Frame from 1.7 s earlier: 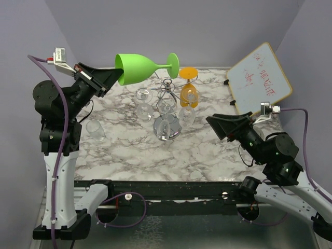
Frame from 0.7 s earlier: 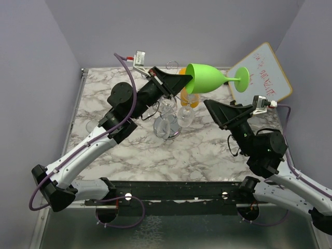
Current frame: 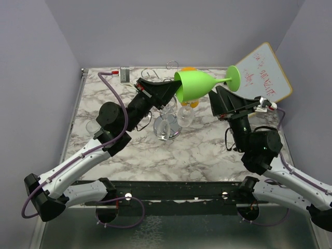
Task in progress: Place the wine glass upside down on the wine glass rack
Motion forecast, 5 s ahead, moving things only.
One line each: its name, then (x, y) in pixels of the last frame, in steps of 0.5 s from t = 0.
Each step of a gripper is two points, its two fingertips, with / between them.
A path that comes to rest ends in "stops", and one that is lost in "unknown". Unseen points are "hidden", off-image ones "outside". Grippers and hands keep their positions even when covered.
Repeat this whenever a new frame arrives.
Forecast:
green wine glass: (203, 84) (204, 88) (206, 92) (222, 103) (227, 120) (212, 131) (205, 136) (206, 123) (209, 105) (185, 48) (167, 52)
robot's left gripper: (181, 81)/(181, 81) (184, 84)/(184, 84) (184, 89)/(184, 89) (179, 93)/(184, 100) (187, 92)/(192, 101) (203, 119)/(207, 119) (203, 127)/(203, 127) (203, 127)/(203, 127) (202, 102)/(202, 102) (188, 50)/(188, 50) (160, 41)/(160, 41)
robot's right gripper: (218, 86)/(210, 90) (222, 82)/(215, 84) (220, 81)/(220, 81) (243, 88)/(242, 88) (228, 111)/(229, 111) (205, 127)/(206, 126) (199, 134)/(199, 133) (202, 145)/(207, 126) (222, 140)/(231, 118) (215, 141)/(224, 121) (210, 143)/(216, 124)

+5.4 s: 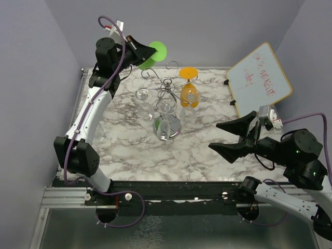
green wine glass: (153, 56) (158, 63) (160, 70) (167, 72) (172, 71) (173, 69) (167, 71) (165, 74) (169, 75) stops
robot's left gripper: (155, 49)/(155, 49) (159, 56)/(159, 56) (161, 60)/(161, 60) (167, 63)/(167, 63) (170, 62)/(170, 62) (173, 58)/(173, 58) (168, 59)/(168, 59) (164, 61)/(166, 59) (147, 63)/(158, 57) (105, 71)/(126, 68) (95, 111)/(112, 106)
robot's right gripper: (209, 143)/(216, 125) (207, 142)/(213, 124) (208, 142)/(215, 124) (212, 141)/(218, 122) (212, 139)/(218, 121) (212, 138)/(219, 120) (212, 137)/(219, 119) (212, 137)/(220, 119) (212, 137)/(219, 120) (207, 137)/(214, 120) (199, 131)/(208, 117)

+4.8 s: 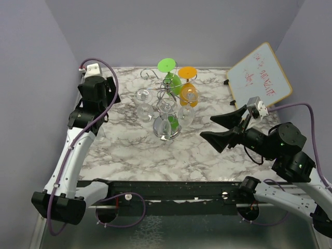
clear ribbed goblet: (96, 131) (96, 131) (96, 131) (102, 127) (103, 113) (108, 100) (114, 78) (128, 63) (157, 67) (173, 69) (173, 70)
robot's left gripper: (97, 96)/(114, 92) (92, 117)/(102, 112) (98, 123)/(101, 121) (104, 119)/(104, 119) (101, 104)/(101, 104) (103, 93)/(103, 93) (107, 70)/(107, 70) (116, 53)/(116, 53) (143, 59)/(143, 59) (162, 64)/(162, 64) (159, 67)/(159, 67)
robot's right gripper: (201, 132)/(210, 117) (197, 127)/(205, 117) (194, 126)/(201, 116) (189, 125)/(197, 116) (189, 124)/(197, 116) (185, 123)/(193, 116) (184, 120)/(192, 113) (182, 110)/(190, 105) (172, 93)/(178, 92) (183, 79)/(184, 79) (185, 77)/(188, 78)

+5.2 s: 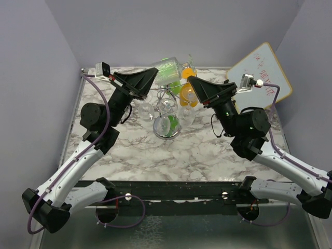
clear ribbed goblet: (172, 71) (170, 76) (169, 83) (168, 87) (167, 91) (166, 96) (168, 106) (171, 121) (173, 129) (173, 131) (170, 129)
robot's left gripper: (156, 68)/(156, 68) (156, 73)/(156, 73) (154, 80)/(154, 80) (153, 85)/(153, 85) (150, 92)/(150, 92) (150, 92)/(150, 92) (149, 100)/(145, 100) (147, 107)/(143, 108) (163, 117)/(170, 126) (167, 128)/(170, 140) (169, 131)/(172, 139)
robot's right gripper: (190, 77)/(192, 78) (188, 73)/(190, 74) (187, 75)/(186, 76) (183, 80)/(182, 81) (184, 78)/(184, 80) (176, 89)/(178, 90) (177, 89)/(182, 89) (170, 108)/(175, 108) (168, 115)/(175, 114) (164, 118)/(170, 116) (161, 111)/(167, 109)

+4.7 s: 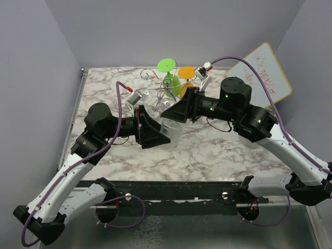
clear ribbed goblet: (171, 130) (169, 128) (167, 127) (164, 128) (159, 112) (164, 74) (132, 49) (112, 56) (117, 69) (125, 79) (134, 83)
robot's left gripper: (168, 131)/(171, 140) (170, 132)/(172, 139) (170, 137)/(171, 142) (169, 137)/(169, 145) (166, 118)/(167, 131) (166, 73)/(175, 83) (134, 51)/(144, 56) (116, 65)/(126, 69) (121, 75)/(129, 80) (131, 80)/(137, 88) (138, 85)/(143, 94)
robot's right gripper: (163, 115)/(169, 113) (160, 113)/(165, 110) (157, 114)/(162, 112) (163, 113)/(167, 109) (185, 94)/(191, 91) (194, 93)/(202, 91) (195, 93)/(203, 92) (195, 93)/(204, 92) (188, 92)/(199, 92) (192, 92)/(202, 93) (194, 92)/(204, 93)

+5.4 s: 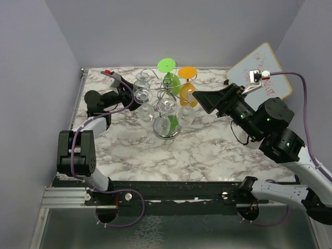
green wine glass: (170, 77) (170, 77) (170, 77) (170, 77) (169, 77) (168, 77) (165, 77) (162, 77) stops
clear ribbed goblet: (142, 86) (147, 83) (147, 80) (146, 77) (143, 79) (141, 81) (139, 84) stops
orange wine glass: (189, 88) (189, 88) (189, 88) (189, 88) (188, 87) (187, 87) (185, 85) (183, 83) (181, 82) stops
robot's left gripper: (144, 88)/(148, 98) (150, 87)/(153, 96) (150, 84)/(155, 92) (146, 78)/(153, 86) (141, 81)/(149, 88) (139, 82)/(147, 90) (138, 84)/(147, 92) (134, 87)/(145, 96) (131, 89)/(144, 97) (117, 93)/(134, 98) (103, 94)/(122, 94)
robot's right gripper: (195, 92)/(205, 93) (200, 94)/(209, 94) (199, 95)/(208, 95) (202, 95)/(211, 96) (203, 96)/(211, 97) (201, 96)/(209, 97) (200, 96)/(209, 97) (200, 97)/(209, 98) (203, 97)/(212, 98) (200, 98)/(210, 98) (207, 107)/(221, 109)

